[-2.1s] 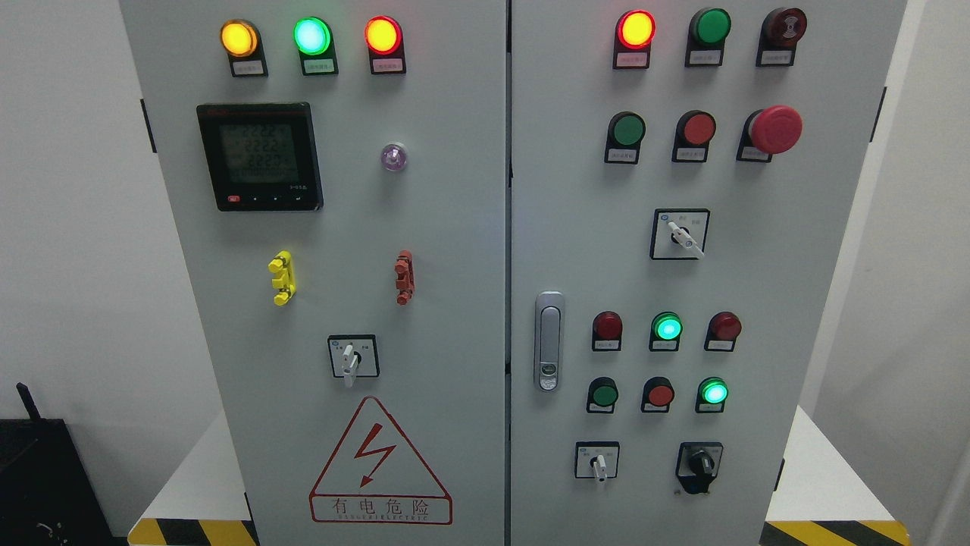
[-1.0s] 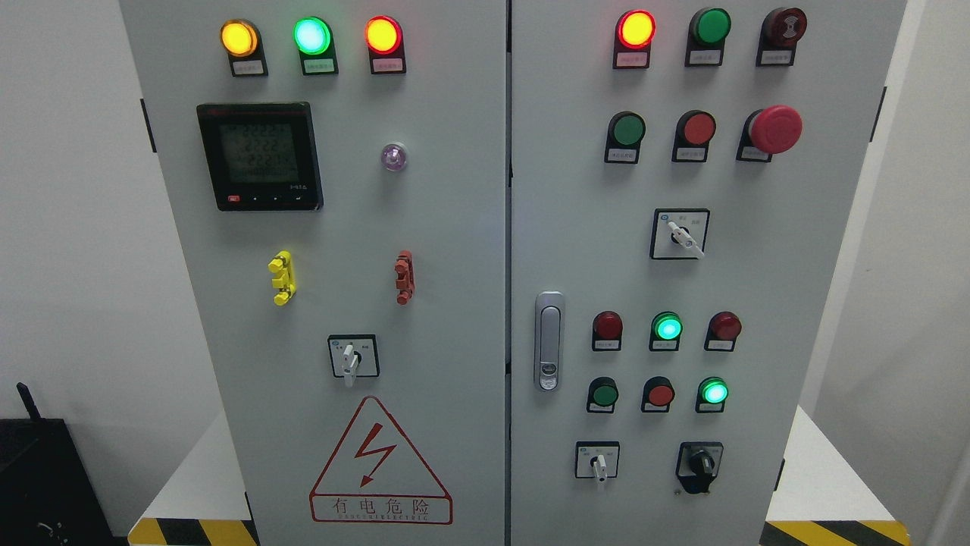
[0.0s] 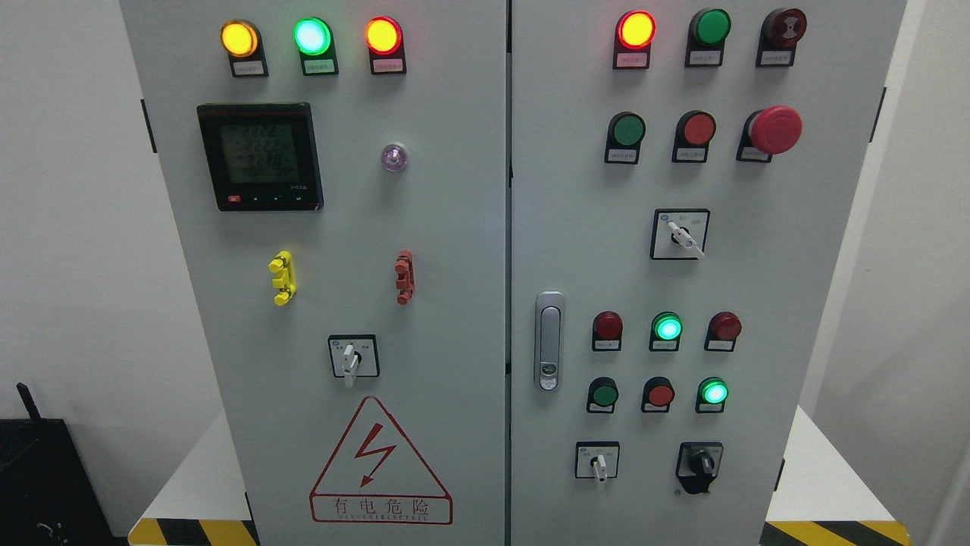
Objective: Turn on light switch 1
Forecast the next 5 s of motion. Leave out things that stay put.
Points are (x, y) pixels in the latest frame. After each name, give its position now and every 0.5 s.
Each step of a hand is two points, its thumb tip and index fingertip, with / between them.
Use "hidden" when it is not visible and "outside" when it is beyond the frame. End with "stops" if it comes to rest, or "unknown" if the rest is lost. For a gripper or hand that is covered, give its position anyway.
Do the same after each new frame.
left robot hand: outside outside outside outside (326, 494)/(303, 485) (336, 470)/(312, 462) (351, 435)/(325, 428) (353, 412)/(326, 407) (348, 401)/(323, 397) (347, 395)/(322, 391) (346, 388)/(321, 386)

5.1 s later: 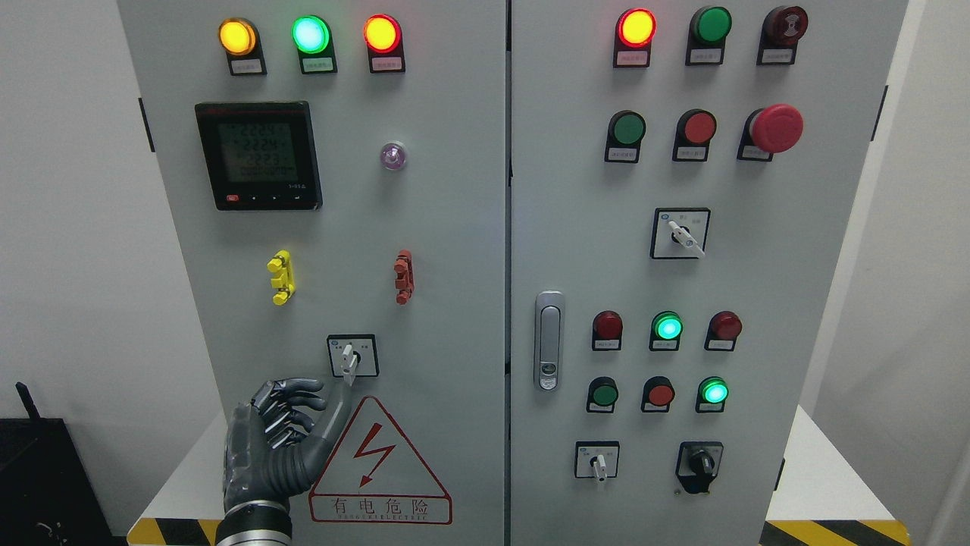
left robot hand: (346, 387)/(321, 385) (351, 384)/(327, 385) (355, 382)/(333, 384) (360, 379)/(340, 382) (362, 376)/(341, 379) (364, 373)/(342, 376) (357, 367)/(337, 373) stops

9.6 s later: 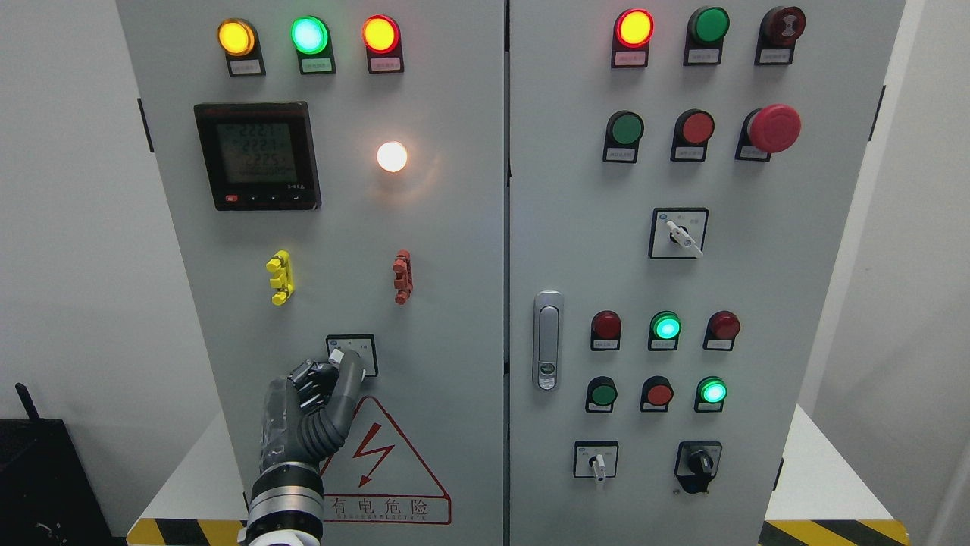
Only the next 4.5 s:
left robot hand: (352, 352)/(338, 369) (351, 350)/(337, 369) (358, 348)/(339, 369) (362, 357)/(338, 380) (346, 404)/(326, 418) (336, 510)/(326, 495) outside outside outside outside

